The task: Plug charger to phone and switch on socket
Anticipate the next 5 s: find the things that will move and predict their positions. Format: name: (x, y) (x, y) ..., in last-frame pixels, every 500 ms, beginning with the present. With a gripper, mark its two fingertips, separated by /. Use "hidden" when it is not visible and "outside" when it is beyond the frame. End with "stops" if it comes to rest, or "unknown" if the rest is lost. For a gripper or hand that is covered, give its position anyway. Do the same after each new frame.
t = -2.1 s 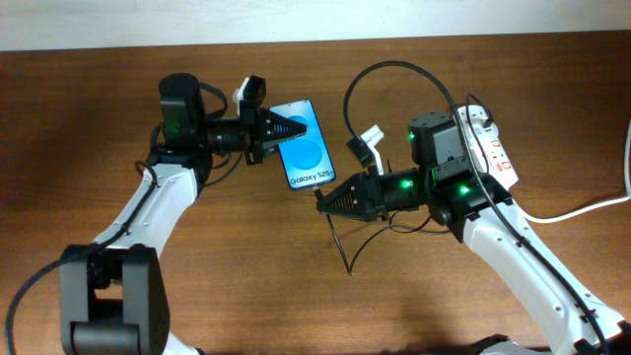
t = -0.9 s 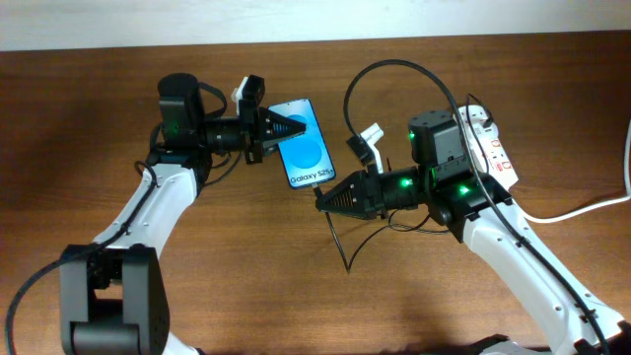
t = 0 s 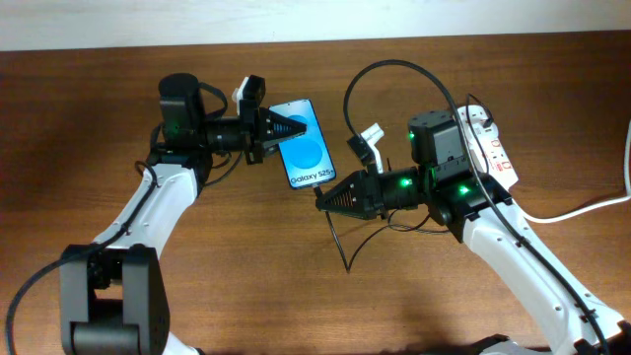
blue-screen Galaxy phone: (302, 143) (301, 141) (305, 139) (311, 137) (313, 137) (314, 142) (310, 151) (301, 164) (307, 180) (311, 193) (317, 199)
robot's left gripper: (305, 129)/(305, 129) (306, 127)/(306, 127) (308, 125)/(308, 124) (320, 125)/(321, 125) (321, 126)/(321, 126) (324, 127)/(324, 127) (320, 150)/(320, 149) (310, 152)/(310, 152) (309, 166)/(310, 166) (317, 184)/(317, 183) (324, 189)/(325, 189)
robot's right gripper: (319, 204)/(319, 204) (318, 200)/(318, 200) (316, 199)/(316, 199) (317, 203)/(318, 203) (320, 200)/(320, 200) (320, 201)/(320, 201) (329, 176)/(332, 178) (331, 191)/(339, 194) (355, 225)/(368, 228) (376, 241)/(395, 245) (382, 253)/(406, 257)

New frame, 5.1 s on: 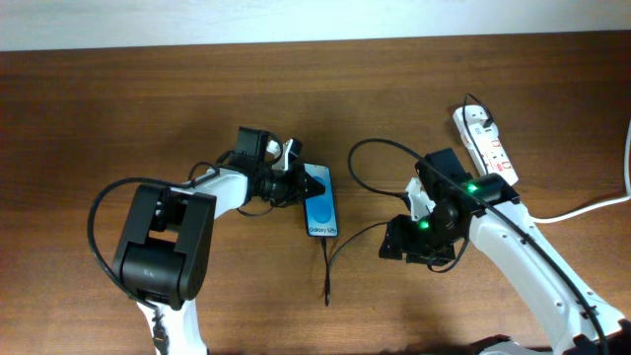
blue-screen Galaxy phone: (318, 200) (315, 201) (315, 201) (314, 201) (313, 201) (310, 202) (307, 203) stops
robot's left gripper: (324, 190)/(324, 190) (317, 193)/(323, 190) (313, 194)/(325, 188) (311, 195)/(323, 189) (304, 195)/(317, 190) (298, 198)/(311, 192) (289, 203)/(303, 198) (284, 208)/(299, 203) (275, 214)/(291, 208) (246, 224)/(254, 222) (151, 235)/(194, 220)
robot's right gripper: (382, 255)/(407, 259) (383, 256)/(408, 260) (374, 256)/(417, 262) (375, 256)/(419, 262) (377, 255)/(422, 261) (377, 255)/(422, 261) (377, 255)/(422, 261) (380, 255)/(425, 260) (381, 254)/(426, 259) (380, 250)/(425, 255) (385, 250)/(431, 254)

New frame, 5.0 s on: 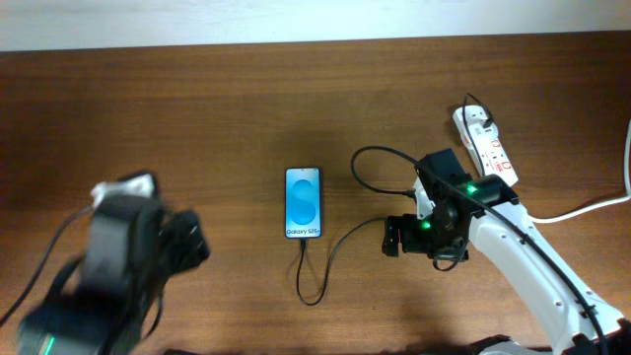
robot's left gripper: (151, 235)/(194, 220) (87, 315)/(152, 288) (87, 345)/(153, 318) stops
robot's right gripper: (385, 250)/(431, 254) (385, 249)/(431, 253) (383, 225)/(429, 228) (416, 151)/(469, 159) (528, 128)/(542, 138) (499, 137)/(499, 137) (503, 138)/(503, 138) (497, 139)/(497, 140) (498, 137)/(498, 137) (493, 144)/(494, 144) (492, 146)/(492, 146)

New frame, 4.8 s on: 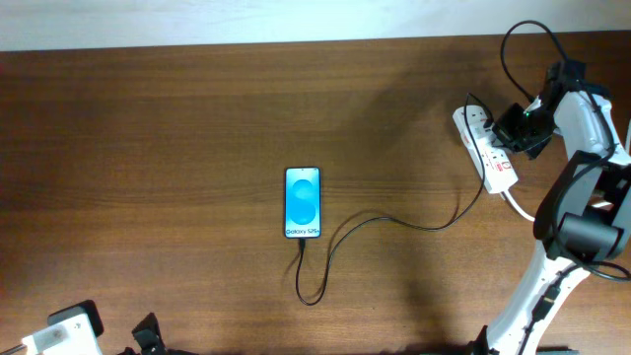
robot's right gripper: (493, 145)/(493, 145) (488, 157)/(489, 157) (526, 155)/(526, 155) (572, 171)/(572, 171) (574, 209)/(574, 209) (524, 270)/(549, 286) (507, 267)/(565, 300) (508, 259)/(575, 274) (449, 221)/(501, 205) (442, 214)/(497, 193) (464, 201)/(517, 196)

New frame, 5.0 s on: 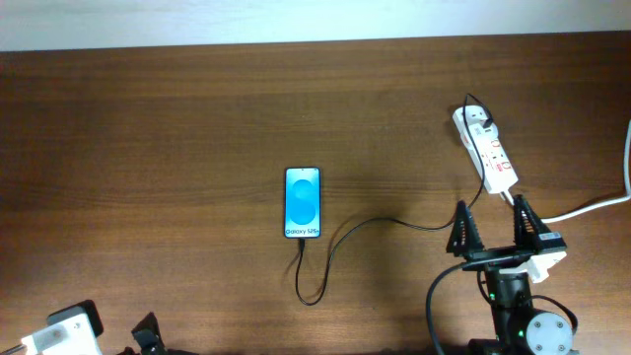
robot's left gripper: (86, 346)/(153, 318) (86, 346)/(153, 318) (86, 346)/(153, 318) (86, 346)/(153, 318) (86, 346)/(152, 318) (93, 304)/(153, 278) (135, 243)/(193, 233) (161, 222)/(215, 219) stops
robot's right gripper: (464, 201)/(517, 196) (463, 203)/(513, 203) (454, 212)/(503, 212) stops

